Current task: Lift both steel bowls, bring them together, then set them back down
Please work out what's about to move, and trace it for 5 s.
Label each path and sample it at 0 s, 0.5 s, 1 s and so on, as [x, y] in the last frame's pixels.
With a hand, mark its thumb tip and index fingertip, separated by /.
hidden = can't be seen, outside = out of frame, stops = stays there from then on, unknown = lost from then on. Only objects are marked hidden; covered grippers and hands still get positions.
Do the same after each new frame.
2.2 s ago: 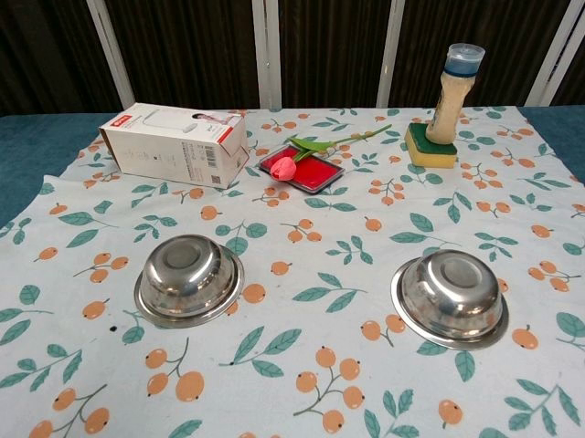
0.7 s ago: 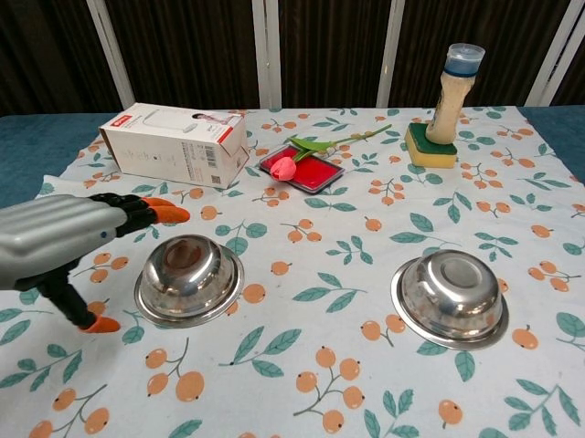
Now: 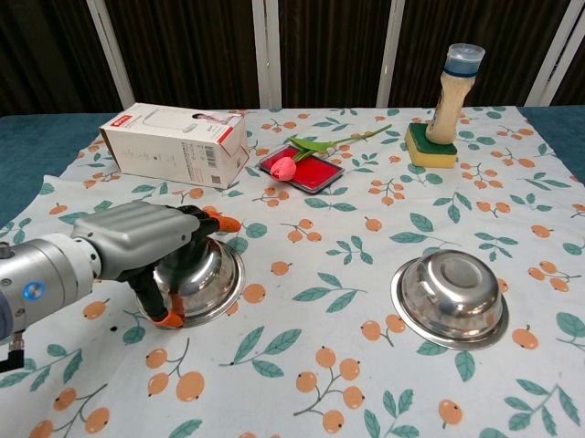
steel bowl: [189, 280] [192, 273] [176, 232] [121, 151] [107, 141] [111, 148] [117, 155] [125, 157] [145, 134] [198, 87] [265, 77]
steel bowl: [450, 298] [450, 298] [450, 298] [450, 298] [450, 298] [450, 298] [453, 300] [456, 280] [453, 199] [476, 94] [453, 66]
left robot hand: [183, 322]/[240, 226] [190, 317]/[236, 242] [170, 278]/[221, 197] [117, 200]/[170, 106] [104, 190]/[155, 100] [108, 193]/[156, 109] [114, 198]/[160, 117] [122, 201]/[168, 118] [147, 176]/[185, 84] [213, 138]/[229, 23] [282, 135]/[292, 2]
right robot hand: outside outside outside [583, 329]/[519, 220] [516, 344]/[429, 236] [487, 345]/[406, 245] [481, 343]/[407, 253] [482, 323]/[417, 234] [465, 242]/[424, 148] [483, 95]/[465, 41] [457, 46]/[454, 15]

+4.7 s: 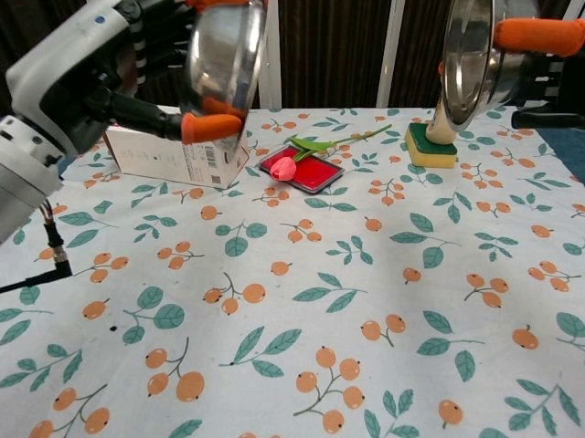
steel bowl: [222, 69] [293, 82] [314, 80] [302, 71] [309, 67] [356, 68] [376, 83] [297, 105] [219, 212] [151, 289] [138, 302]
steel bowl: [487, 53] [430, 74] [372, 84] [399, 83] [411, 80] [402, 76] [425, 80] [462, 95] [476, 199] [462, 279] [452, 295]
left robot hand: [242, 124]/[249, 0] [308, 142]/[321, 3] [335, 140]/[336, 0] [319, 133]/[326, 0] [323, 133]/[334, 0] [374, 138]/[379, 0] [386, 151]/[404, 4] [303, 164]/[347, 21] [209, 261]/[270, 161] [129, 328]/[211, 234] [143, 325]/[211, 224]
right robot hand: [495, 34]/[484, 0] [431, 55]/[434, 26] [359, 70]/[373, 44] [394, 67]/[407, 44] [411, 62]/[422, 42] [401, 52]/[410, 36] [429, 58]/[431, 39] [463, 99]/[460, 60] [491, 234]/[451, 153] [491, 320]/[427, 231] [474, 331]/[416, 230]

